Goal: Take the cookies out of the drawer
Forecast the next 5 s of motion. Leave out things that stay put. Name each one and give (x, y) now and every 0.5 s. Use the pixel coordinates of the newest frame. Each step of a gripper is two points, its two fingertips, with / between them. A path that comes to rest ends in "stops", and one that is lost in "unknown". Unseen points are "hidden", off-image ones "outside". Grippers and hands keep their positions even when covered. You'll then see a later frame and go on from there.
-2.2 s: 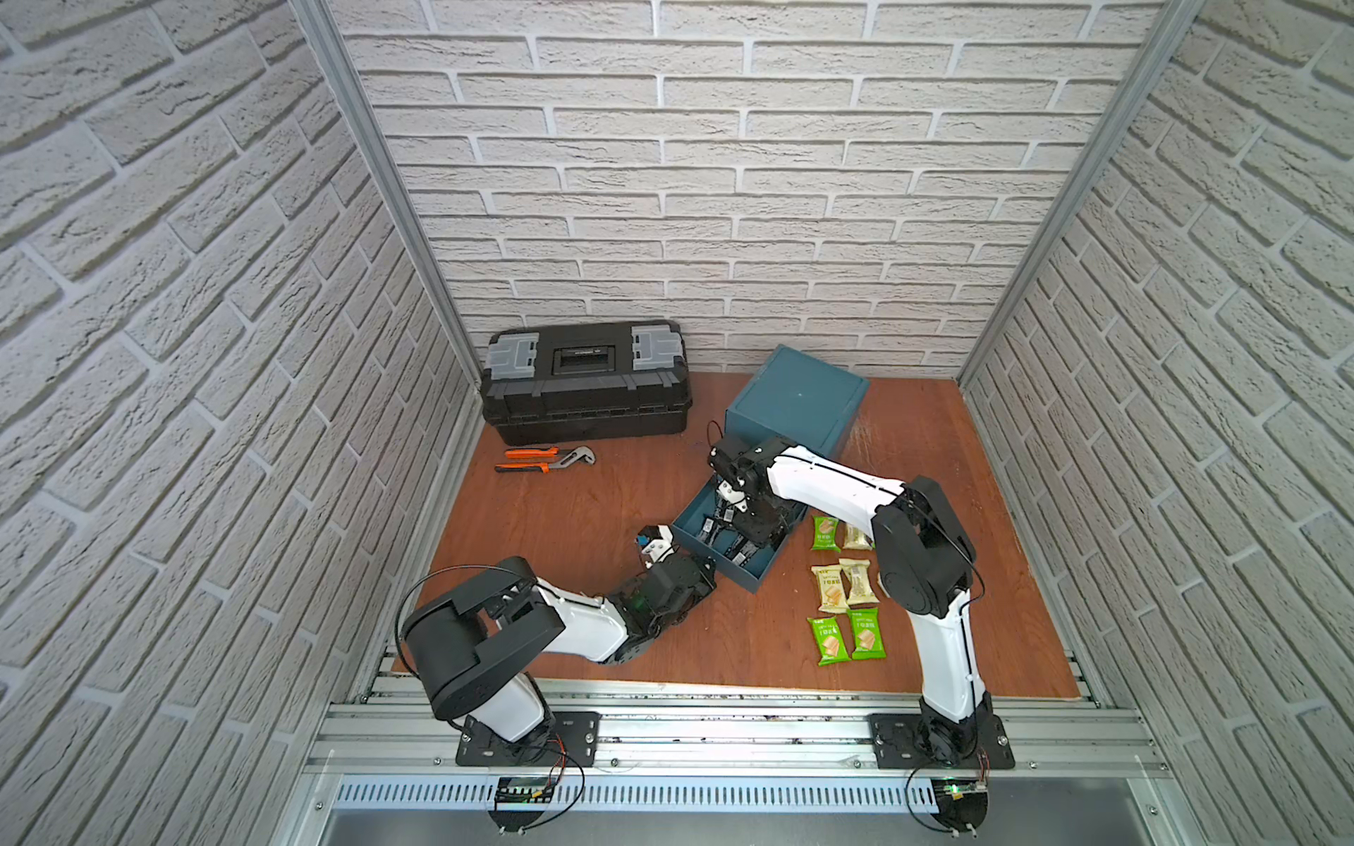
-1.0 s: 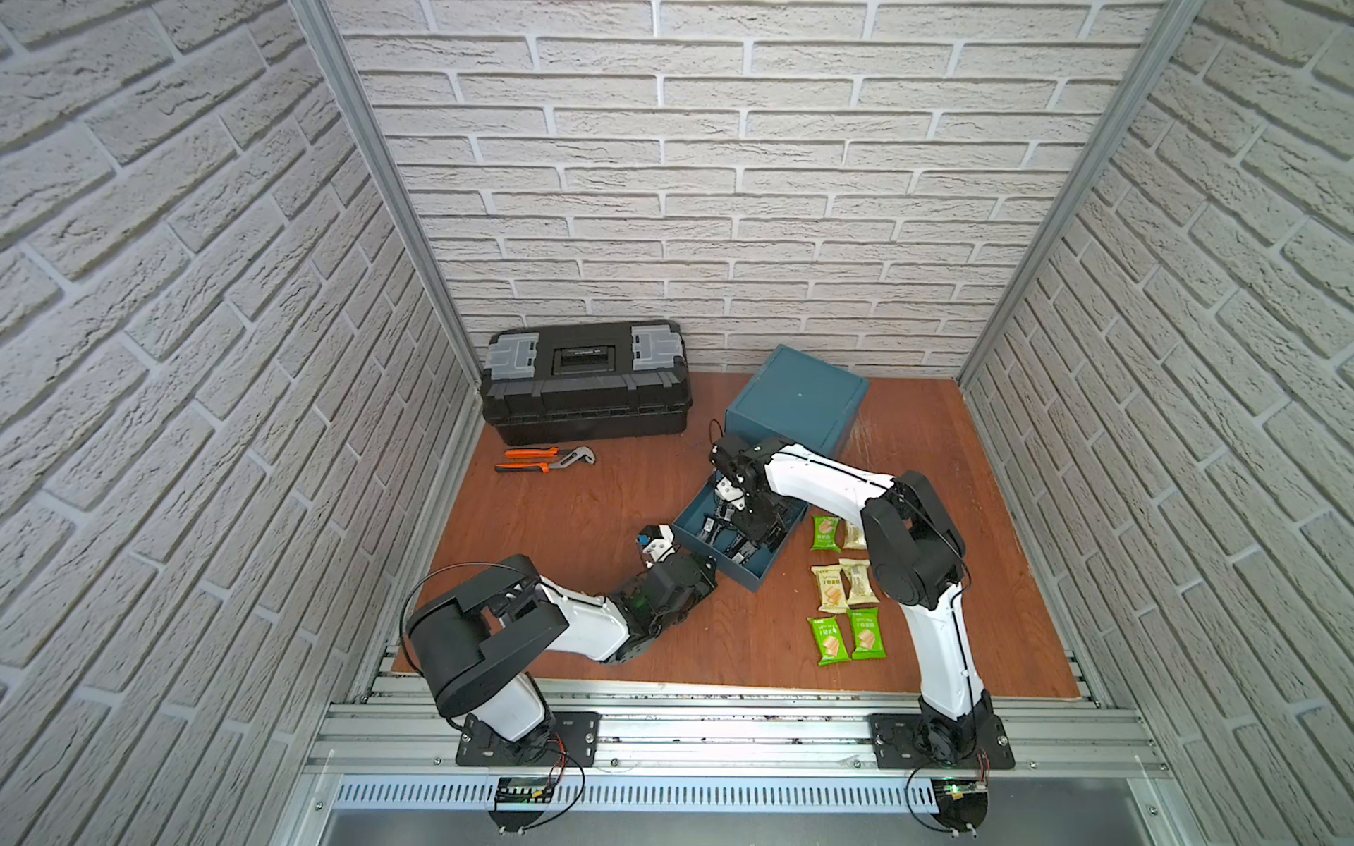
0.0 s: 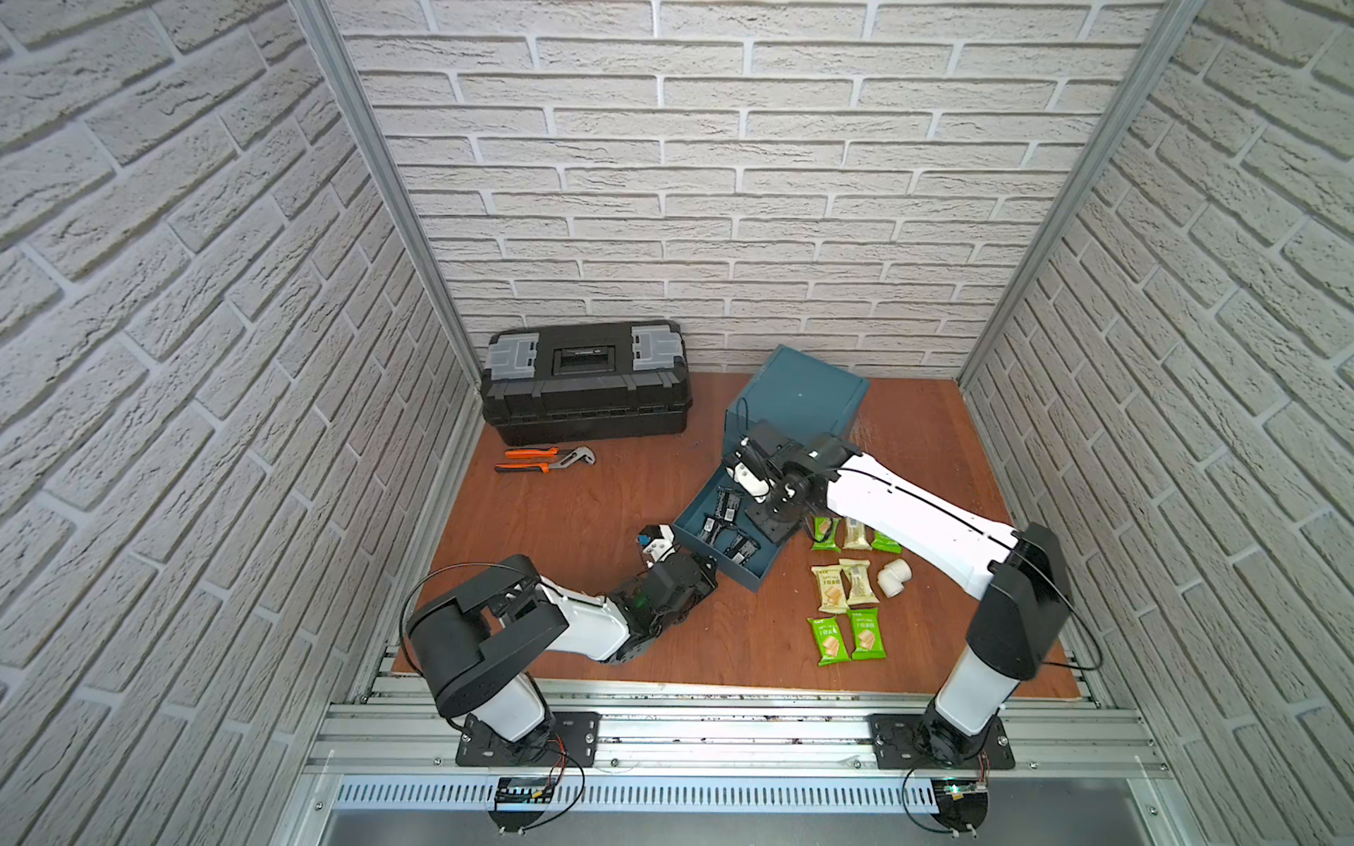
black cookie packet: (783, 522) (806, 584) stops
robot's right gripper: (764, 527)/(778, 514) (803, 590)/(822, 585) (789, 584)/(808, 583) (785, 585)/(813, 584) (783, 550)/(810, 542) (742, 547)/(765, 529) (720, 516)/(749, 508) (712, 505)/(743, 501) stops

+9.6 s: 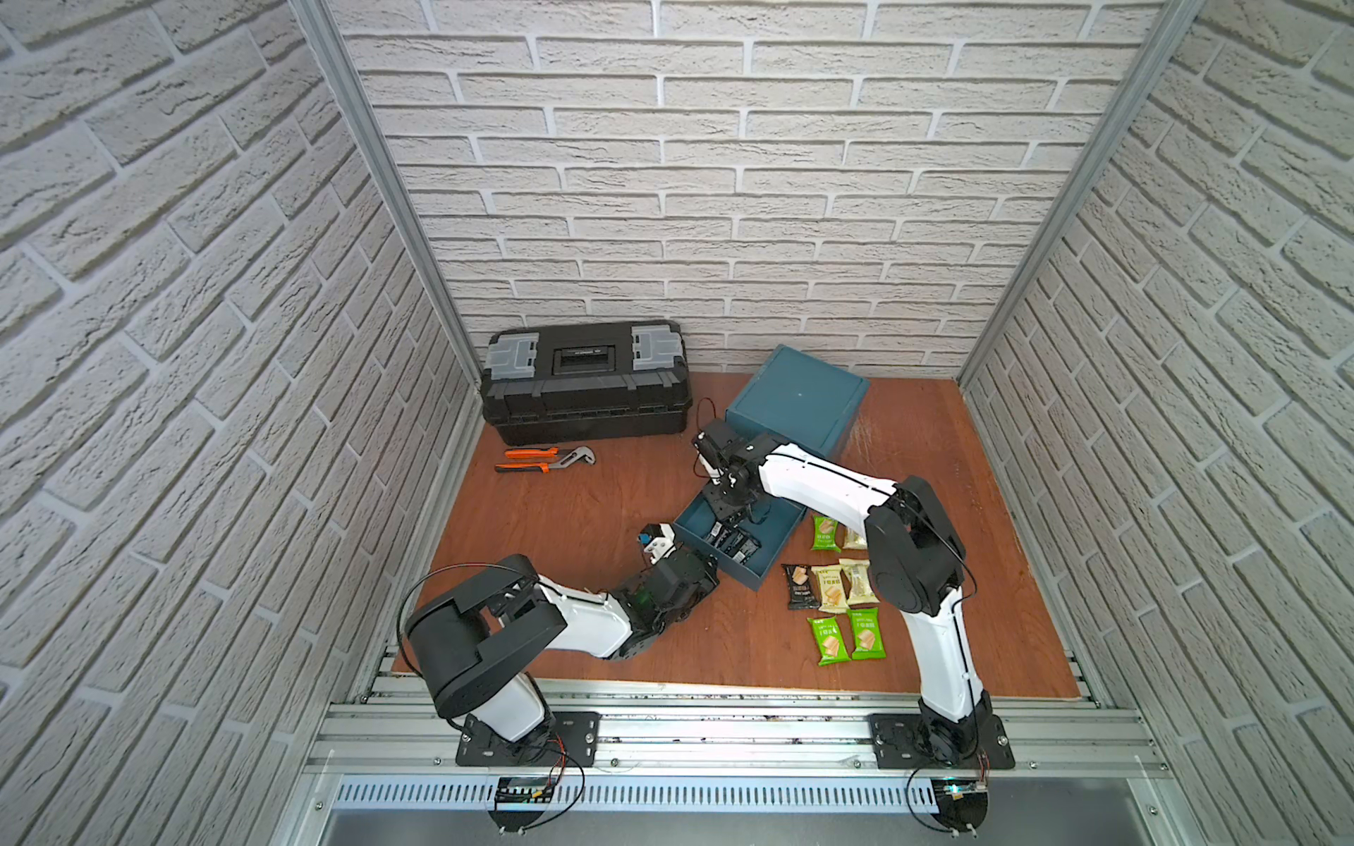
black cookie packet: (728, 505) (734, 508) (776, 546) (793, 609) (798, 638) stops
robot's right gripper: (719, 508)/(734, 500) (725, 507)/(740, 498) (760, 545)/(777, 539) (798, 628)/(817, 626) (785, 637)/(805, 636) (785, 628)/(813, 624) (743, 548)/(766, 527) (731, 541)/(745, 514) (726, 547)/(739, 522) (716, 519)/(734, 496) (735, 529)/(764, 516)

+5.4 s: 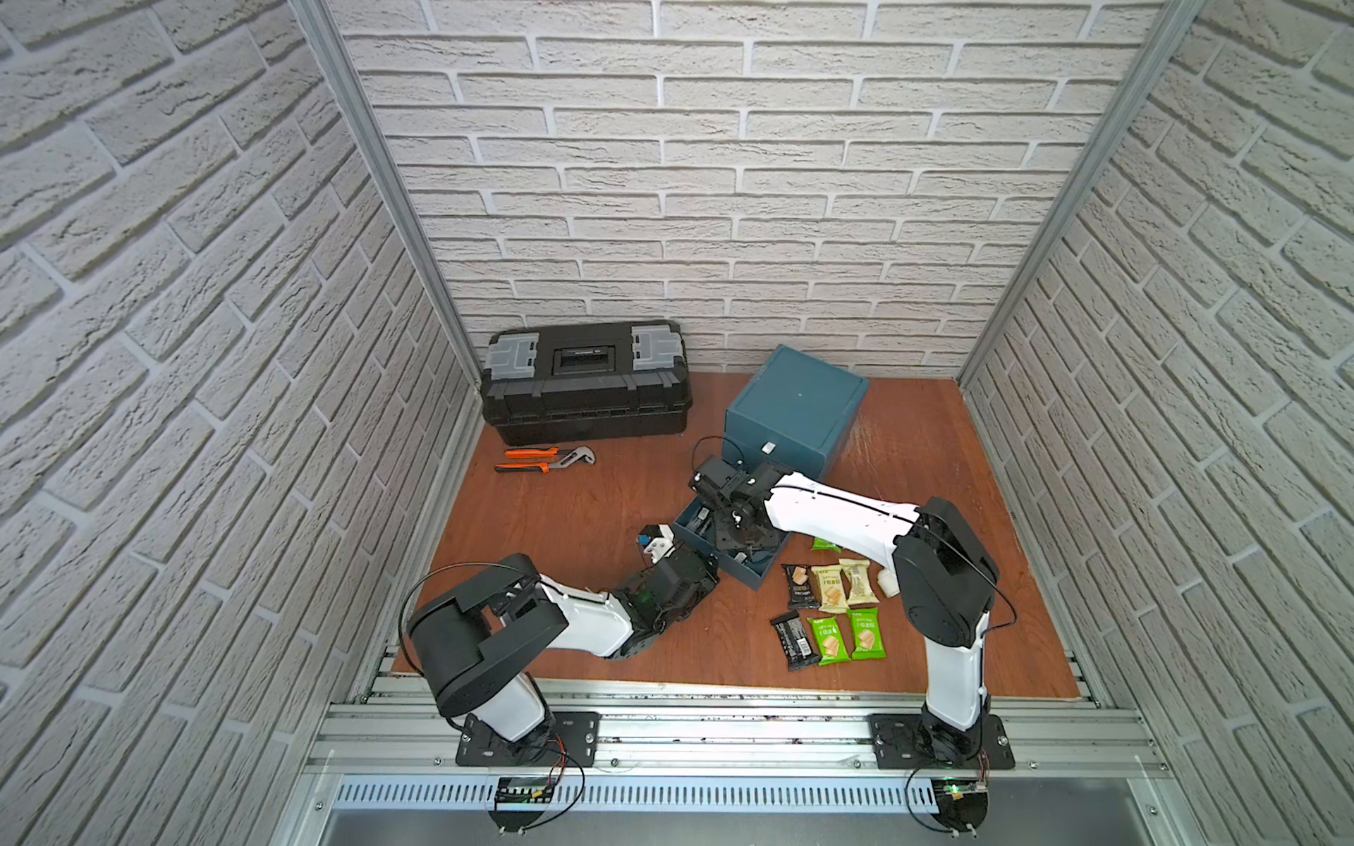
black cookie packet: (745, 548) (745, 548) (745, 548) (747, 547) (753, 544) (771, 547) (845, 549) (897, 539) (919, 527) stops
robot's right gripper: (726, 541)/(760, 540) (725, 543)/(758, 551) (729, 542)/(753, 548) (732, 539)/(751, 541) (740, 524)/(759, 523) (764, 534)/(784, 530) (844, 542)/(866, 542) (894, 524)/(914, 528) (912, 518)/(931, 522) (906, 517)/(928, 520) (909, 486)/(941, 493)

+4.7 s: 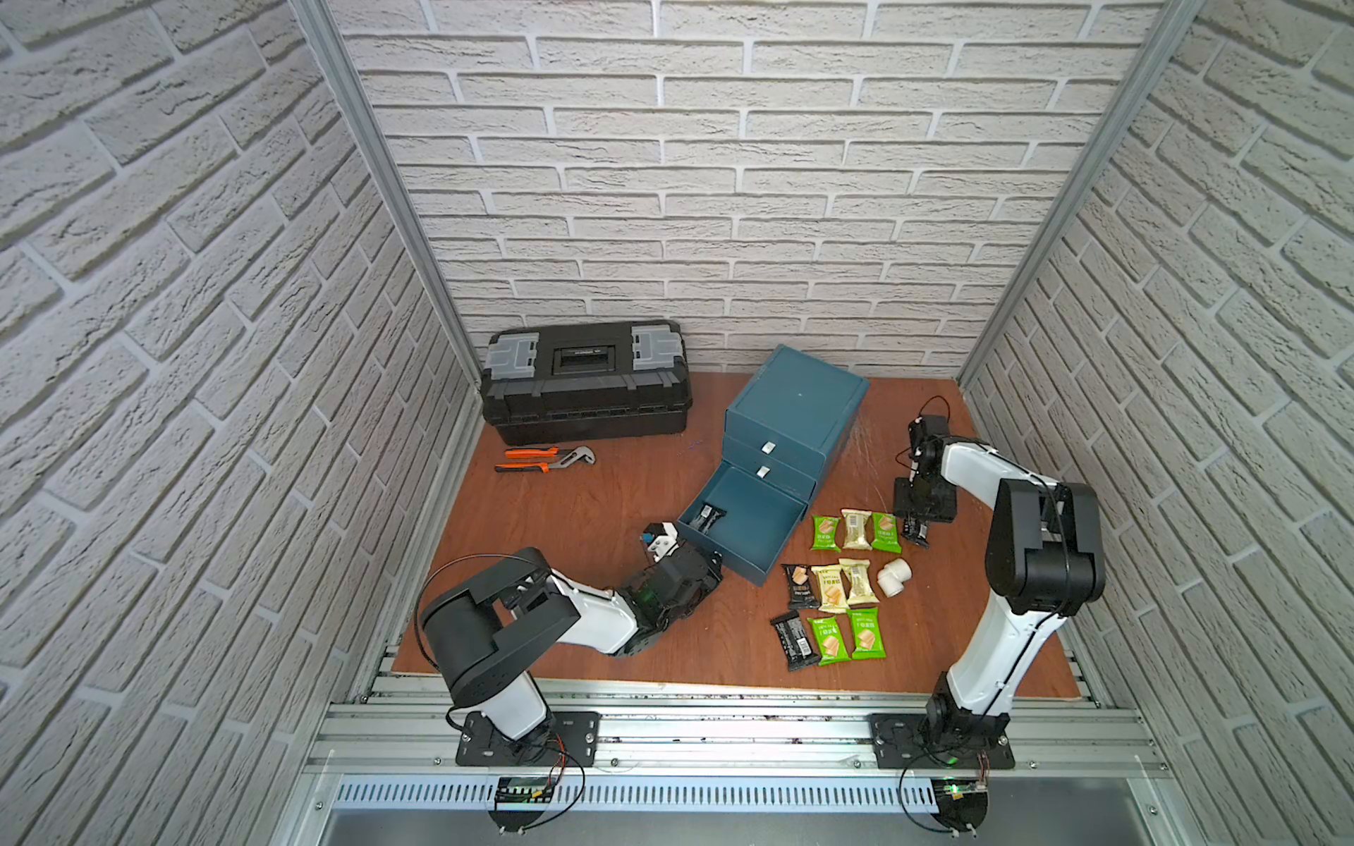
robot's right gripper: (903, 515)/(931, 519) (892, 463)/(925, 468) (755, 507)/(782, 501) (703, 518)/(730, 520) (694, 516)/(719, 519) (698, 515)/(723, 517) (698, 518)/(721, 518) (726, 519)/(747, 514) (709, 521)/(743, 514) (711, 522)/(739, 518) (716, 525)/(732, 523)

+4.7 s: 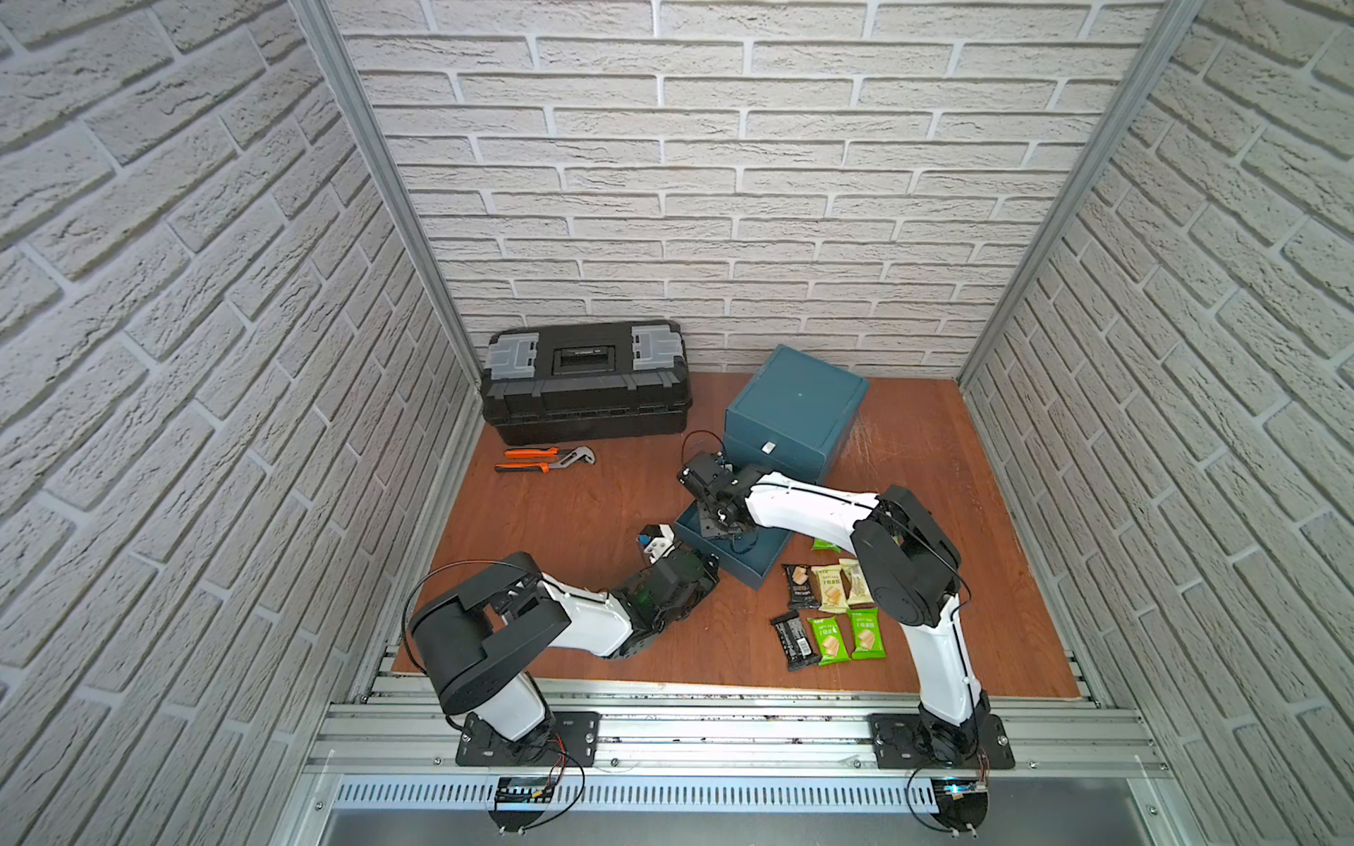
teal drawer: (738, 522) (738, 522) (738, 522) (738, 522) (738, 522) (739, 522) (741, 519) (748, 512) (760, 497) (771, 484) (777, 474)
black cookie packet: (713, 522) (728, 524) (743, 526) (799, 527) (879, 525) (886, 501) (881, 488) stops
robot's left gripper: (714, 563)/(716, 562) (714, 563)/(716, 562) (714, 563)/(716, 561) (712, 563)/(714, 561) (713, 561)/(714, 559) (714, 560)/(715, 558) (715, 559)/(717, 558) (718, 557)/(720, 555) (738, 532)/(740, 530) (759, 508)/(761, 506) (765, 498)/(767, 497)
robot's right gripper: (712, 523)/(736, 521) (718, 524)/(731, 522) (726, 511)/(740, 508) (785, 532)/(801, 528) (870, 522)/(885, 523) (879, 491)/(893, 494) (874, 488)/(887, 491) (875, 472)/(904, 477) (888, 471)/(916, 482) stops

